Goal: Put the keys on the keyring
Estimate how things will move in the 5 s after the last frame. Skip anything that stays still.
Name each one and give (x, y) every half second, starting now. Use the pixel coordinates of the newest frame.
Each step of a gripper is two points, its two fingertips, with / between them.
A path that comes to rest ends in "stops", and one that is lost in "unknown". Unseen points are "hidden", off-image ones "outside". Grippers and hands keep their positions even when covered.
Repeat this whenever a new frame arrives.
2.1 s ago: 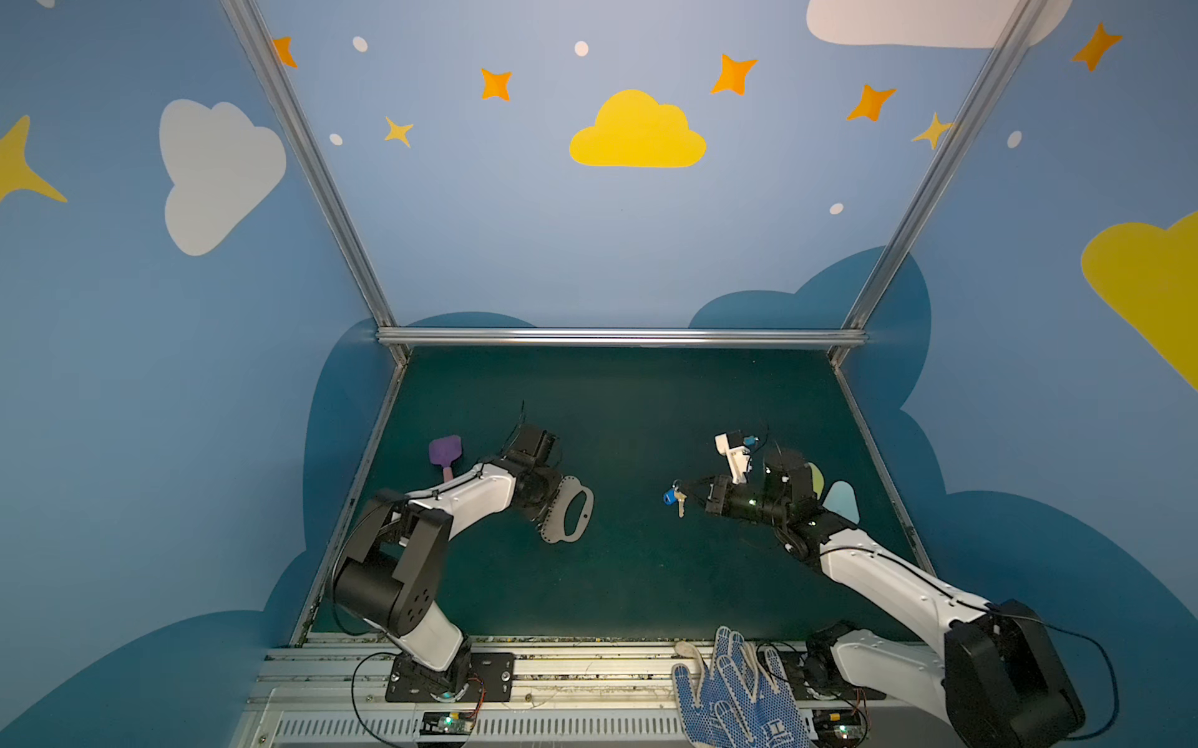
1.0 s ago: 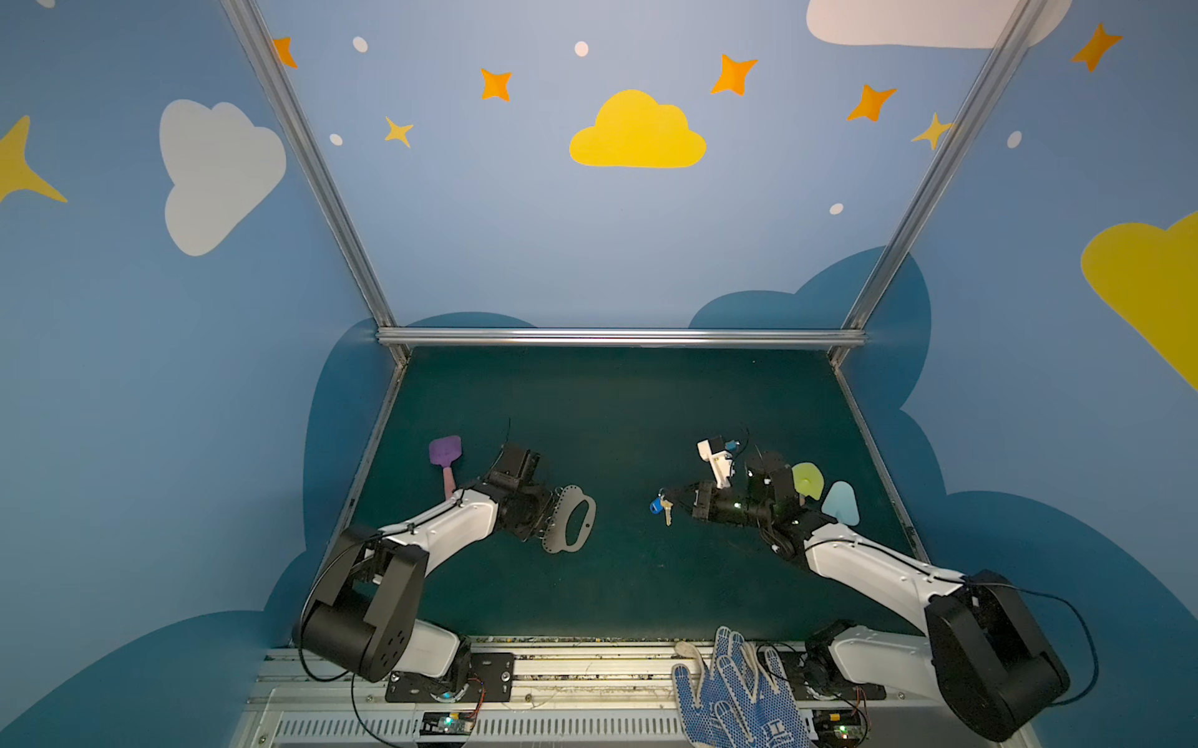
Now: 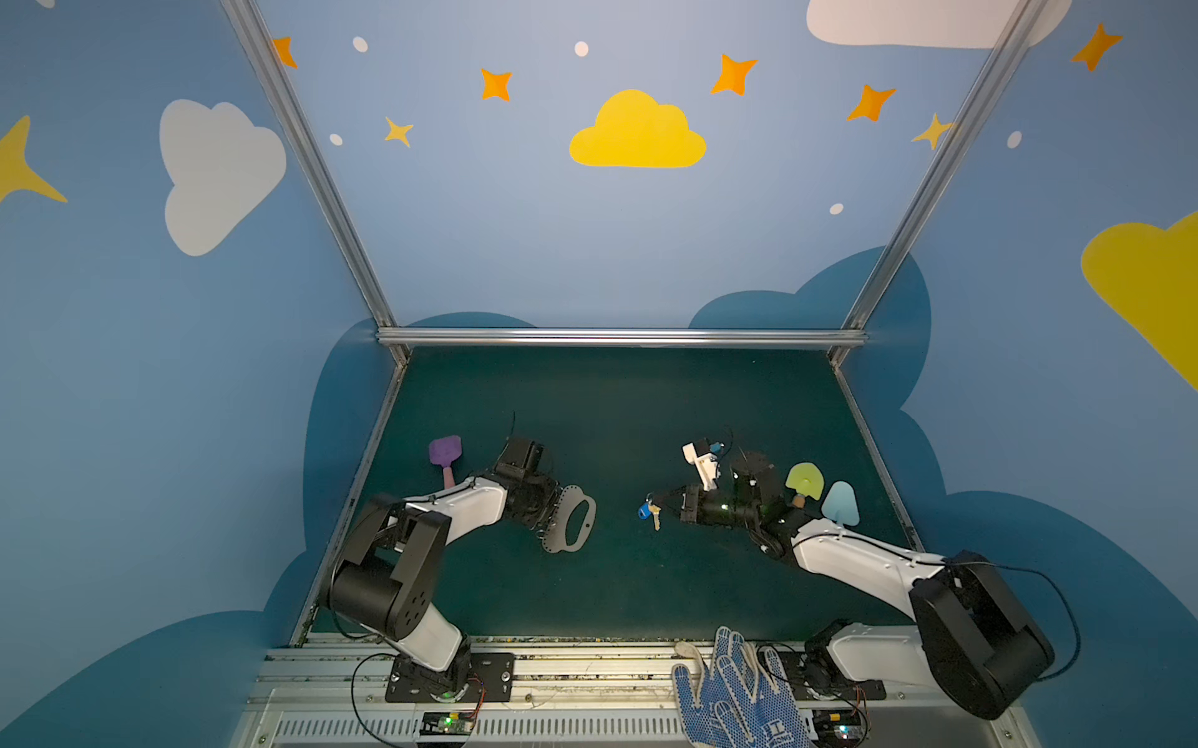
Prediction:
key with blue head: (650, 511) (645, 512) (641, 511) (637, 507) (629, 502) (612, 503) (590, 505) stops
right gripper: (653, 497)/(653, 503) (649, 497)/(649, 503) (645, 497)/(645, 502) (639, 493)/(639, 499) (630, 489)/(630, 495) (611, 489)/(613, 494) (590, 492)/(592, 497) stops

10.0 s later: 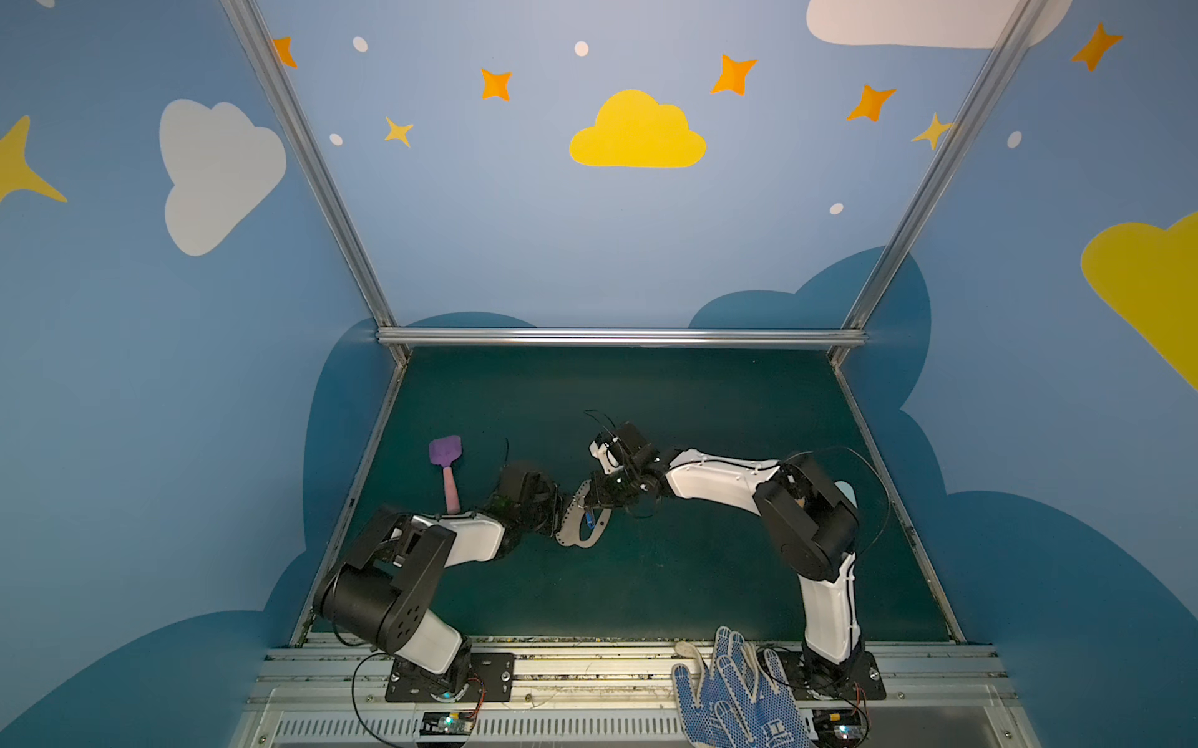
grey metal keyring plate: (584, 514) (586, 518) (581, 544) (586, 528) (588, 509) (586, 503) (587, 502) (592, 496) (608, 484) stops
key with blue head: (590, 518) (592, 520) (592, 535) (596, 520) (599, 506) (602, 499) (603, 497) (604, 495) (601, 479) (615, 479) (621, 476)
left gripper: (567, 505)/(563, 520) (573, 499)/(567, 514) (583, 473)/(575, 494) (581, 459)/(572, 480) (592, 467)/(584, 481) (598, 475)/(592, 484) (600, 476)/(595, 483) (602, 472)/(596, 481) (605, 462)/(600, 470) (619, 463)/(613, 470) (626, 461)/(622, 468)
right gripper: (586, 501)/(592, 505) (584, 503)/(590, 507) (584, 516)/(590, 520) (592, 498)/(596, 504) (596, 483)/(599, 489) (600, 478)/(602, 483) (602, 477)/(604, 482) (604, 475)/(606, 481) (612, 473)/(614, 480) (629, 464)/(631, 472) (637, 456)/(638, 462)

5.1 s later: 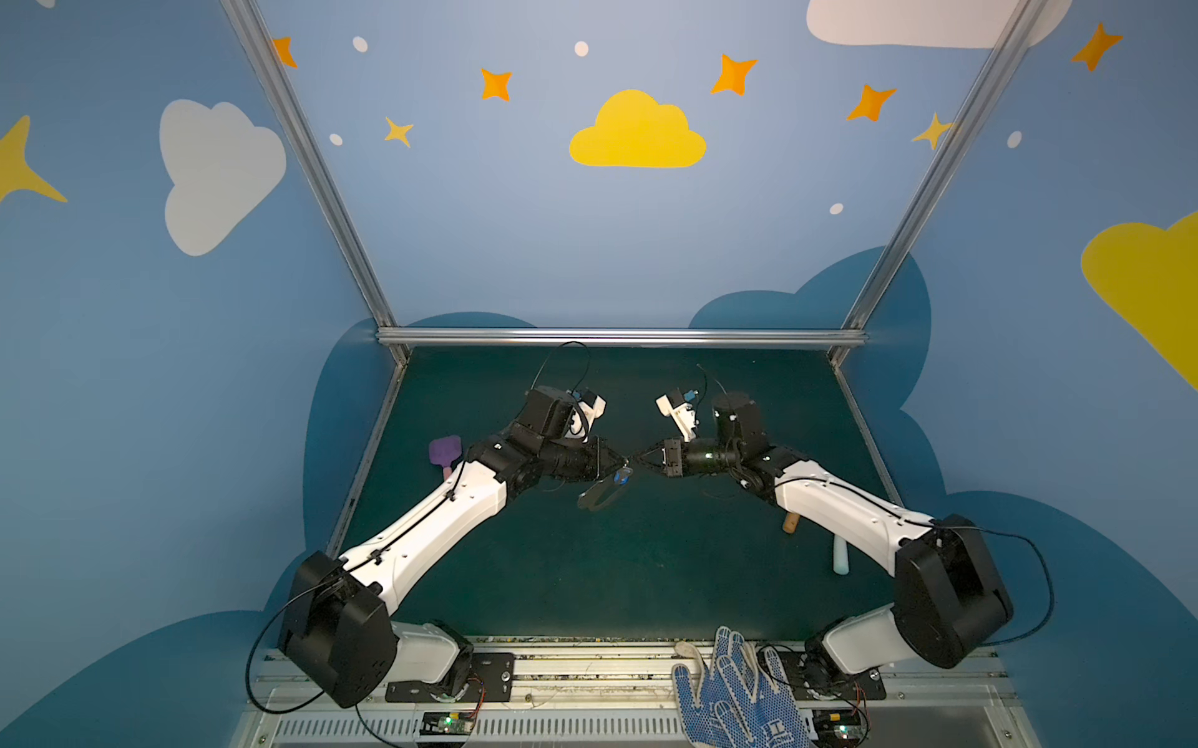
grey metal keyring plate: (605, 488) (616, 478) (630, 481) (627, 481) (635, 484) (631, 470) (633, 475) (627, 469) (631, 473) (625, 467) (636, 464)

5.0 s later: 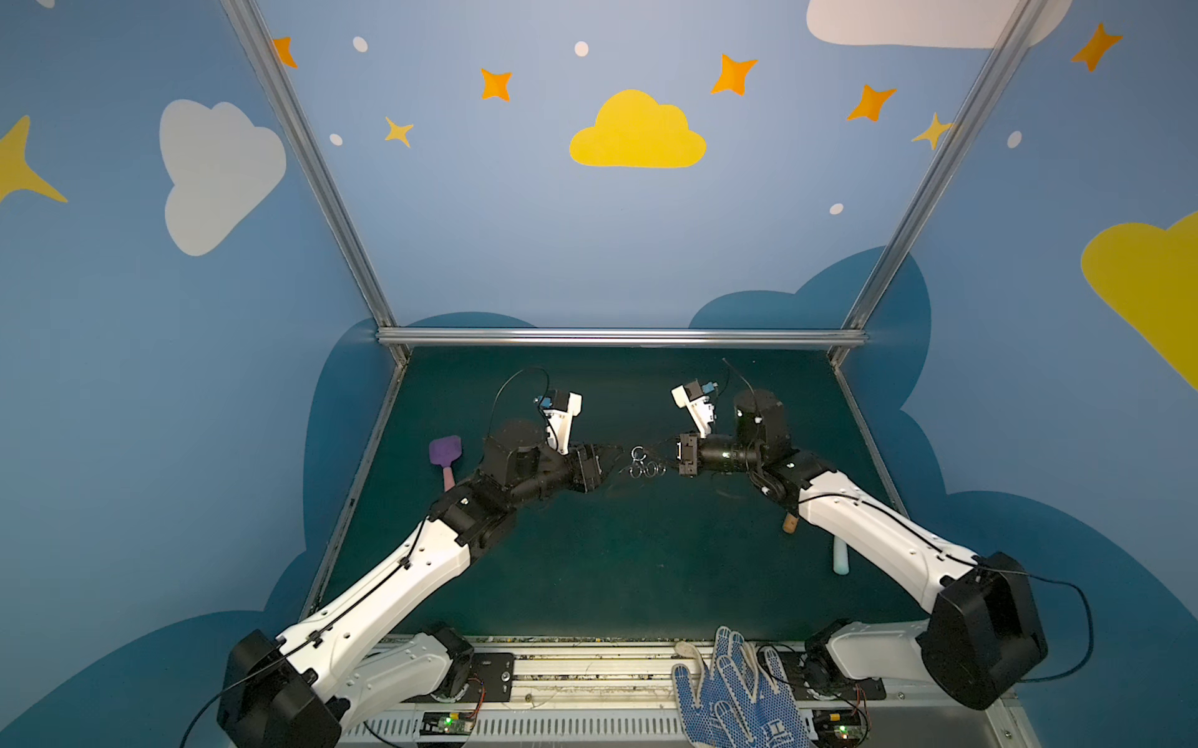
grey metal keyring plate: (636, 464) (651, 479) (651, 488) (651, 479) (644, 475) (638, 479) (645, 478) (643, 481) (638, 485) stops
left gripper: (622, 451)/(622, 466) (646, 477)/(642, 488) (649, 478)/(645, 491) (648, 473)/(644, 486) (643, 473)/(639, 484) (633, 468)/(631, 479) (639, 470)/(635, 480) (640, 473)/(637, 482) stops

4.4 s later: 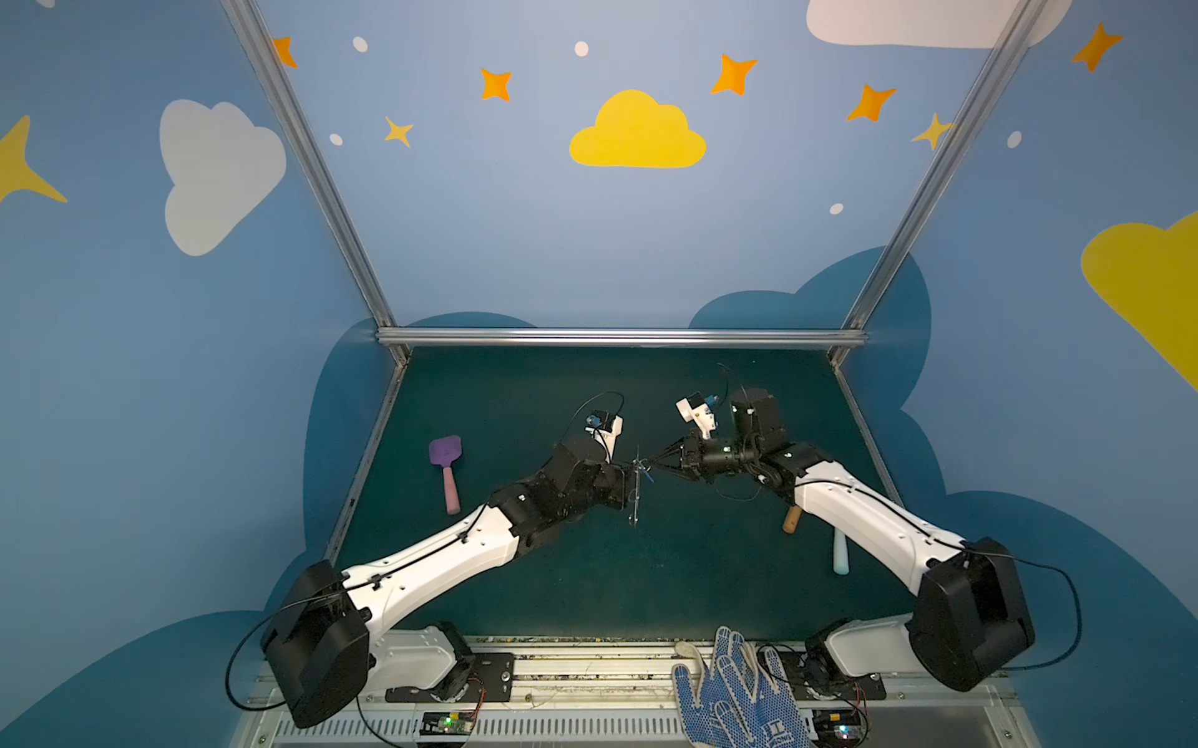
left gripper: (635, 477)/(633, 488) (633, 476)/(630, 487) (630, 475)/(627, 487) (641, 487)/(636, 499) (651, 496)/(646, 508) (637, 484)/(634, 497) stops

